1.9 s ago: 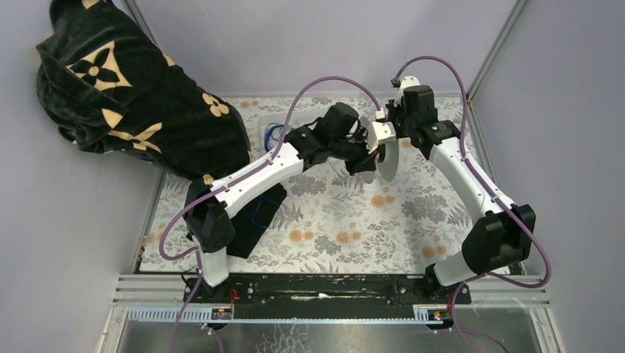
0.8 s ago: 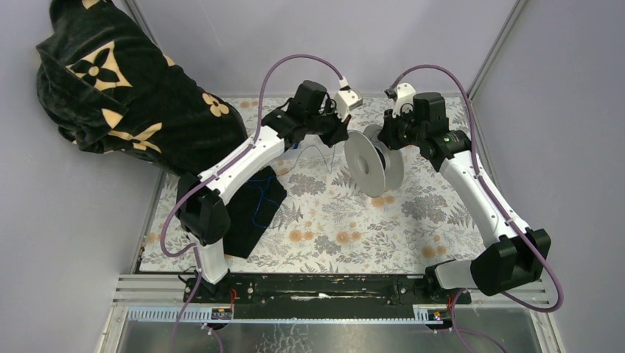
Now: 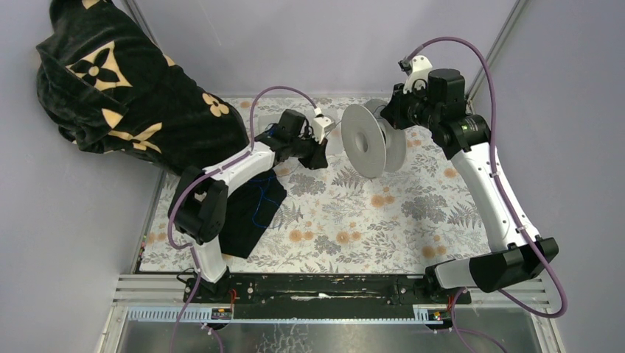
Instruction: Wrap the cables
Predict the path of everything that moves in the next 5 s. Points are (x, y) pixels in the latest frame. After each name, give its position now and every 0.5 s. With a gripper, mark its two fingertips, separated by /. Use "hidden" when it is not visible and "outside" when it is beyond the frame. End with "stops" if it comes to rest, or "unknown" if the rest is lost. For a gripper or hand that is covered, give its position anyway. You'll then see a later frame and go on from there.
white cable spool: (373, 138) (377, 143) (376, 147) (376, 153) (377, 142) (378, 123) (380, 109) (387, 116) (381, 139) (372, 166) (367, 165)
thin blue cable: (300, 165) (300, 165) (299, 164) (298, 164) (299, 166) (301, 170) (305, 174) (322, 181) (320, 175) (313, 164) (307, 162)
robot's left gripper: (326, 164)/(327, 165) (320, 153)/(327, 161) (318, 146)/(327, 164) (308, 145)/(310, 167) (302, 145)/(306, 154) (304, 169)/(304, 169) (310, 199)/(310, 199) (330, 212)/(330, 212) (361, 175)/(361, 175) (343, 136)/(343, 136) (317, 133)/(317, 133)
robot's right gripper: (383, 112)/(383, 112) (386, 117)/(386, 117) (383, 121)/(383, 121) (382, 125)/(383, 125) (382, 125)/(382, 125) (388, 100)/(388, 100) (399, 80)/(399, 80) (405, 89)/(405, 89) (389, 123)/(389, 123) (376, 142)/(377, 142) (372, 141)/(372, 141)

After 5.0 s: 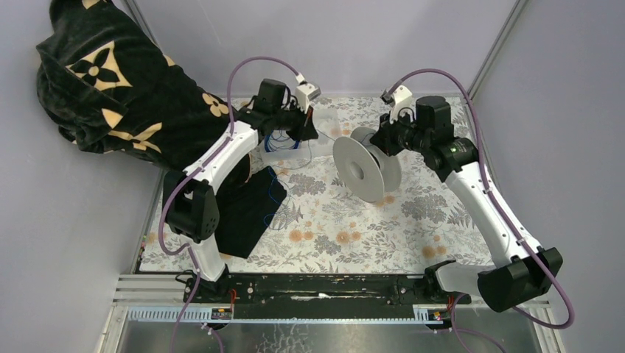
white cable spool: (367, 165) (365, 149) (368, 131) (375, 123) (378, 122) (381, 122) (386, 119) (385, 124) (380, 137) (375, 153) (371, 161)
thin blue cable: (307, 162) (311, 168) (309, 162) (310, 159) (310, 158) (312, 157) (320, 161) (336, 167) (353, 171) (346, 156) (337, 145)
robot's left gripper: (316, 134)/(316, 134) (323, 152)/(323, 152) (323, 166)/(325, 168) (318, 168)/(324, 179) (304, 169)/(312, 184) (305, 176)/(308, 181) (306, 182)/(306, 182) (331, 225)/(331, 225) (363, 203)/(363, 203) (357, 150)/(357, 150) (335, 114)/(335, 114)
robot's right gripper: (372, 139)/(372, 139) (375, 122)/(375, 122) (381, 105)/(381, 105) (390, 95)/(390, 95) (392, 96)/(393, 96) (393, 97)/(394, 97) (400, 94)/(401, 94) (397, 90)/(398, 90) (390, 113)/(391, 113) (382, 129)/(383, 129) (376, 142)/(377, 142)

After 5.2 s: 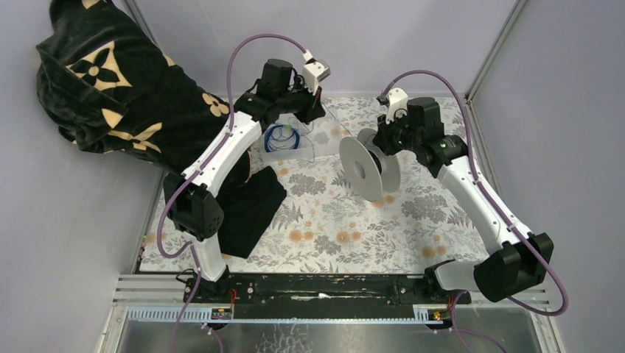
white cable spool: (370, 165) (365, 142) (366, 131) (365, 123) (364, 116) (363, 118) (364, 118) (372, 111) (380, 123) (377, 151) (368, 163)
thin blue cable: (334, 141) (328, 143) (333, 144) (338, 141) (342, 140) (343, 142) (345, 142) (357, 143) (368, 149) (361, 149) (347, 141)
robot's left gripper: (323, 112)/(323, 112) (316, 141)/(316, 141) (322, 162)/(323, 164) (322, 163)/(326, 172) (323, 165)/(327, 178) (333, 174)/(336, 188) (334, 179)/(336, 186) (333, 204)/(333, 204) (357, 208)/(357, 208) (353, 156)/(353, 156) (318, 111)/(318, 111)
robot's right gripper: (374, 141)/(375, 140) (374, 115)/(375, 115) (377, 107)/(377, 107) (380, 98)/(381, 98) (378, 89)/(378, 89) (376, 92)/(377, 92) (376, 91)/(377, 91) (386, 83)/(387, 83) (393, 99)/(394, 99) (384, 132)/(384, 132) (371, 139)/(371, 139)

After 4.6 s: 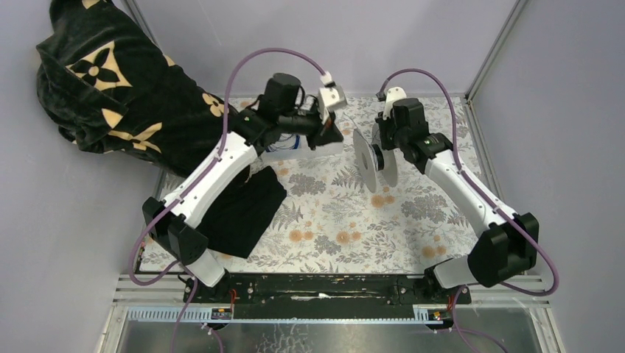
white cable spool: (375, 157) (365, 165) (356, 139) (353, 134) (353, 121) (358, 118) (362, 115) (365, 119) (368, 124) (367, 139) (366, 156)
thin blue cable: (356, 147) (344, 139) (332, 140) (333, 141) (334, 136) (337, 136) (338, 136) (347, 142) (358, 150) stops
robot's left gripper: (343, 139)/(343, 139) (314, 113)/(314, 113) (312, 142)/(312, 142) (317, 161)/(318, 161) (319, 159)/(321, 162) (317, 160)/(320, 165) (318, 166)/(319, 170) (328, 178)/(328, 178) (366, 179)/(366, 179) (370, 161)/(370, 161) (352, 143)/(352, 143)
robot's right gripper: (382, 135)/(382, 135) (369, 140)/(370, 140) (364, 113)/(365, 113) (364, 105)/(365, 105) (366, 94)/(366, 94) (371, 91)/(371, 91) (374, 89)/(374, 89) (381, 76)/(381, 76) (381, 92)/(381, 92) (374, 117)/(374, 117) (371, 132)/(371, 132)

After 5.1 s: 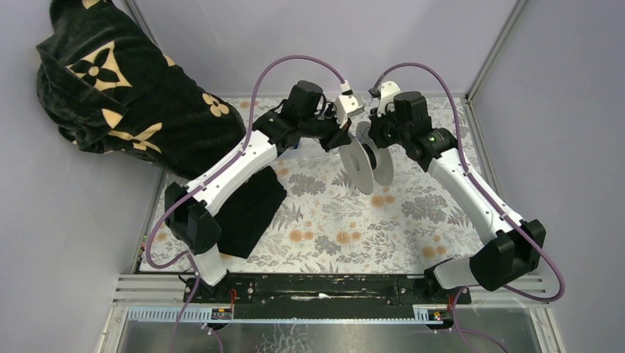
white cable spool: (366, 158) (363, 154) (359, 150) (360, 155) (362, 162) (365, 167) (369, 172) (368, 160) (363, 134) (367, 116) (370, 108)
thin blue cable: (358, 154) (352, 149) (347, 143) (348, 146) (349, 149) (354, 154) (359, 159) (358, 157) (351, 147) (351, 135) (352, 129)
robot's left gripper: (351, 141)/(351, 141) (332, 138)/(333, 139) (321, 147)/(323, 149) (311, 147)/(315, 154) (318, 140)/(324, 155) (315, 142)/(319, 161) (304, 130)/(309, 151) (312, 143)/(316, 163) (314, 150)/(323, 163) (315, 156)/(325, 167) (324, 152)/(332, 164)
robot's right gripper: (370, 133)/(370, 133) (365, 135)/(366, 135) (363, 123)/(363, 123) (365, 126)/(365, 126) (363, 138)/(364, 138) (366, 142)/(366, 142) (369, 147)/(369, 146) (368, 140)/(369, 140) (368, 108)/(369, 108) (378, 83)/(378, 83) (380, 81)/(381, 81)

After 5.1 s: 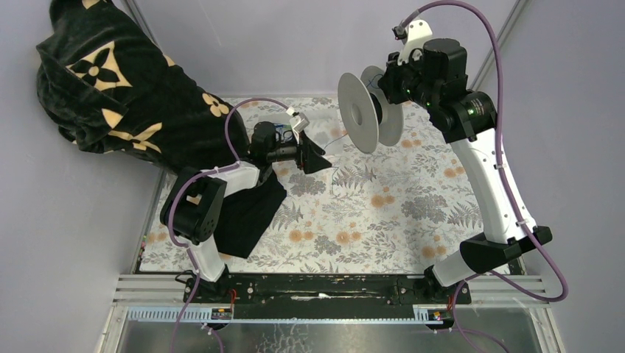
white cable spool: (370, 109) (371, 111) (371, 124) (371, 146) (369, 161) (363, 166) (363, 168) (360, 171) (363, 166) (366, 160) (368, 155)
thin blue cable: (352, 131) (360, 133) (364, 141) (365, 153) (366, 161) (364, 164) (363, 166) (361, 169) (364, 164) (367, 159) (370, 154)
robot's left gripper: (326, 152)/(332, 162) (338, 159)/(338, 159) (368, 179)/(368, 179) (363, 165)/(363, 165) (358, 150)/(358, 150) (347, 156)/(348, 157) (343, 158)/(346, 161) (335, 159)/(339, 165) (336, 158)/(338, 162) (341, 160)/(345, 168) (327, 190)/(332, 202)
robot's right gripper: (380, 82)/(380, 81) (379, 85)/(380, 85) (378, 106)/(378, 106) (374, 121)/(374, 121) (370, 137)/(371, 137) (365, 142)/(365, 142) (363, 144)/(364, 144) (360, 148)/(361, 147) (363, 146)/(363, 146) (372, 132)/(373, 132) (374, 131)/(374, 131)

